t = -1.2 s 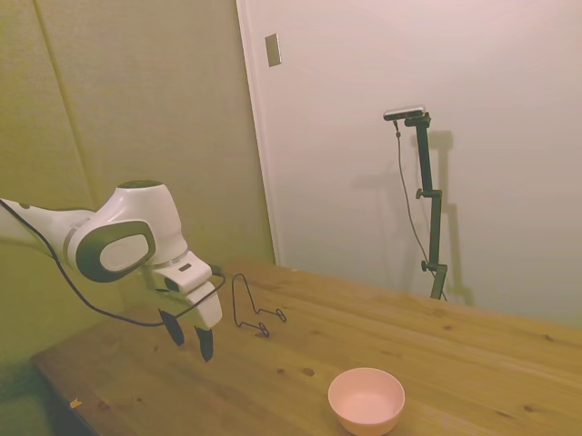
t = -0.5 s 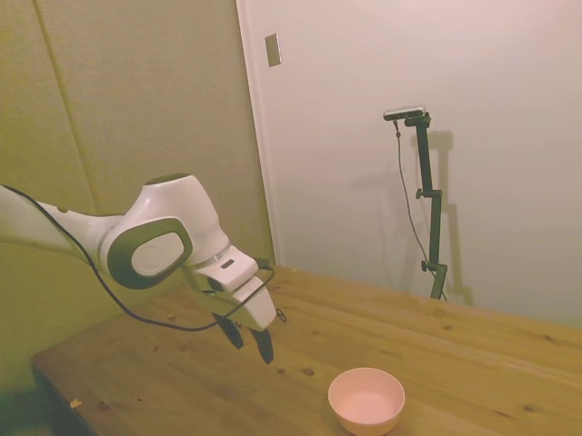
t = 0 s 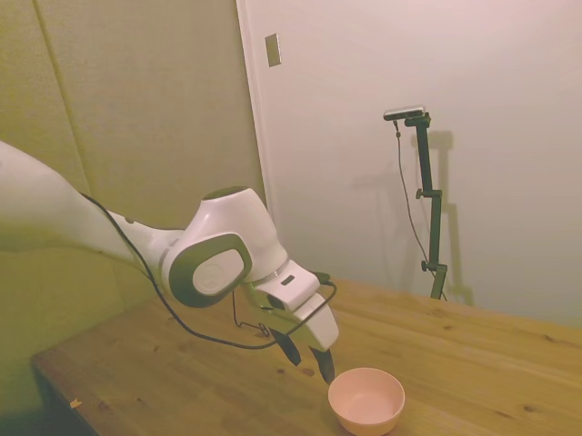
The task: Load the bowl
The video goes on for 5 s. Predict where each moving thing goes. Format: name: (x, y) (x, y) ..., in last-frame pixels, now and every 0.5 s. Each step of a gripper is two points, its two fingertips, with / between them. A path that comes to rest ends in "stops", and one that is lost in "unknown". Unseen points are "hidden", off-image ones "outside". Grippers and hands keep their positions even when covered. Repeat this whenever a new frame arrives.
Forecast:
pink bowl: (366, 402) (366, 402) (366, 402) (365, 403) (359, 399) (352, 368) (311, 297) (274, 285) (263, 285) (258, 288) (256, 292)
robot gripper: (297, 365)/(330, 384) (314, 377)/(343, 396) (330, 390)/(356, 409) (336, 392)/(350, 404) (342, 391)/(345, 393) (330, 355)/(333, 357) (290, 287)/(293, 290) (256, 269)/(259, 271) (245, 267)/(248, 268) (240, 269)/(242, 271) (238, 274)/(240, 276)

